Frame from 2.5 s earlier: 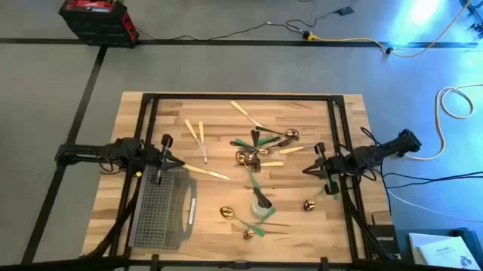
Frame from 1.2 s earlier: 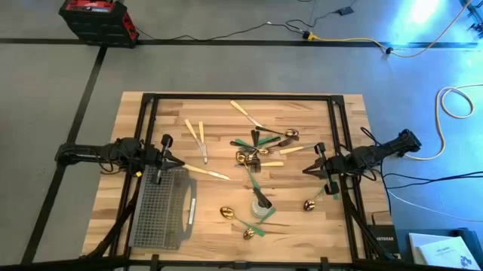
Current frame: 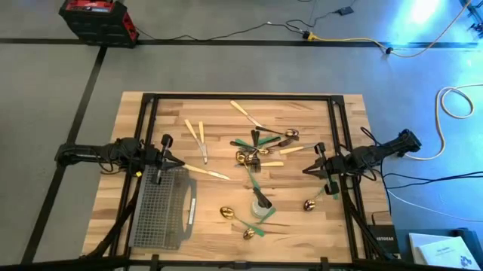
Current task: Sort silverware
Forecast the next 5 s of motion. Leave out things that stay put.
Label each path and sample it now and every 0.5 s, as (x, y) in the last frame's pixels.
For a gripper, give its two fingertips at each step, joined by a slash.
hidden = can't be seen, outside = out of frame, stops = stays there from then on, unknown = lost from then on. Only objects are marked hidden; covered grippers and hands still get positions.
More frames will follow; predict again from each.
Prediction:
robot's right gripper: (302, 172)/(302, 172) (302, 172)/(302, 172) (302, 172)/(302, 172) (302, 172)/(302, 172) (302, 172)/(302, 172) (302, 172)/(302, 172) (302, 172)/(302, 172) (302, 172)/(302, 172) (302, 172)/(302, 172) (298, 169)/(298, 165) (293, 178)/(291, 168)

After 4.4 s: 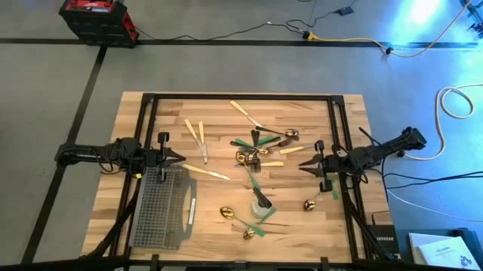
robot's right gripper: (299, 169)/(298, 166) (294, 175)/(292, 165) (288, 190)/(283, 173) (284, 198)/(277, 179) (270, 206)/(263, 186) (257, 212)/(249, 192) (255, 215)/(246, 196) (254, 213)/(247, 196) (253, 210)/(248, 200) stops

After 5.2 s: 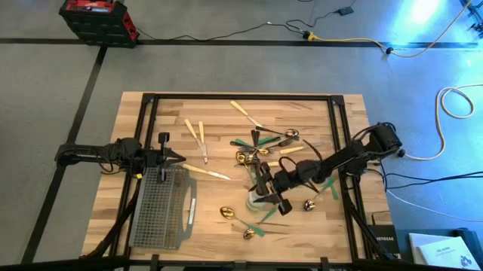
spray bottle: (258, 193) (258, 168) (260, 142) (267, 120) (278, 102) (290, 94) (299, 92) (303, 92) (304, 93) (306, 96) (307, 99)
robot's right gripper: (253, 200)/(249, 191) (251, 170)/(248, 161) (252, 140)/(252, 132) (261, 112)/(262, 105) (270, 93)/(275, 88) (284, 80)/(291, 78) (299, 77)/(306, 77) (303, 77)/(310, 77) (302, 78)/(309, 79) (305, 80)/(312, 81) (307, 85)/(314, 86)

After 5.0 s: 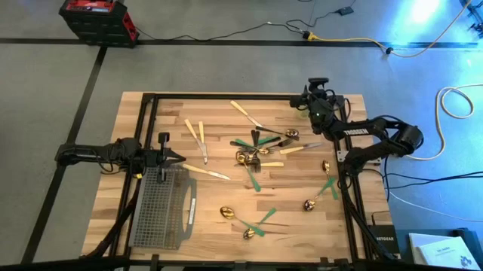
robot's right gripper: (307, 85)/(314, 86) (307, 87)/(314, 87) (304, 88)/(312, 87) (303, 88)/(314, 87) (302, 89)/(316, 88) (301, 93)/(317, 92) (302, 98)/(319, 99) (293, 113)/(310, 112) (275, 141)/(289, 132) (262, 172)/(267, 156) (260, 189)/(260, 170)

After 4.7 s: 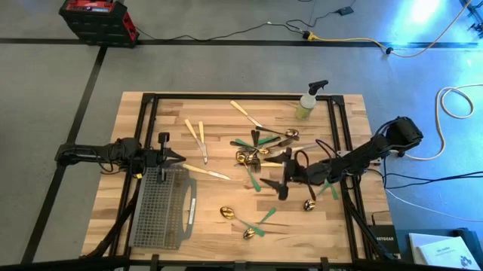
robot's left gripper: (186, 160)/(186, 160) (186, 160)/(186, 160) (186, 160)/(186, 160) (186, 162)/(186, 162) (167, 164)/(167, 164) (143, 154)/(143, 154) (144, 155)/(144, 155) (145, 154)/(145, 154) (153, 154)/(153, 154) (168, 147)/(168, 148) (188, 165)/(187, 167)
robot's right gripper: (260, 179)/(263, 161) (262, 195)/(259, 176) stops

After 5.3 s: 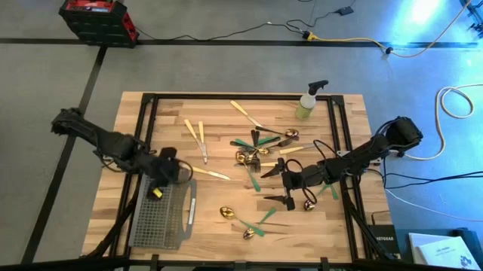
gray cutlery basket: (162, 207) (162, 207) (164, 209) (176, 210) (186, 208) (190, 208) (193, 208) (197, 209) (198, 209) (198, 208) (200, 205)
gold spoon with green handle: (241, 221) (241, 221) (241, 221) (241, 221) (241, 221) (243, 222) (245, 223) (250, 225) stops
robot's left gripper: (176, 181)/(176, 183) (157, 195)/(157, 197) (158, 198)/(157, 200) (172, 200)/(172, 202) (184, 196)/(183, 198) (185, 197)/(185, 199) (192, 199)/(192, 201) (195, 197)/(195, 199) (196, 196)/(195, 198) (197, 194)/(197, 196) (199, 191)/(199, 193)
robot's right gripper: (264, 197)/(260, 179) (263, 196)/(260, 178) (263, 196)/(260, 178) (263, 196)/(261, 178) (259, 197)/(257, 179) (223, 209)/(223, 190) (209, 212)/(211, 194) (208, 217)/(211, 198) (212, 220)/(215, 201) (207, 212)/(212, 195) (207, 214)/(210, 196)

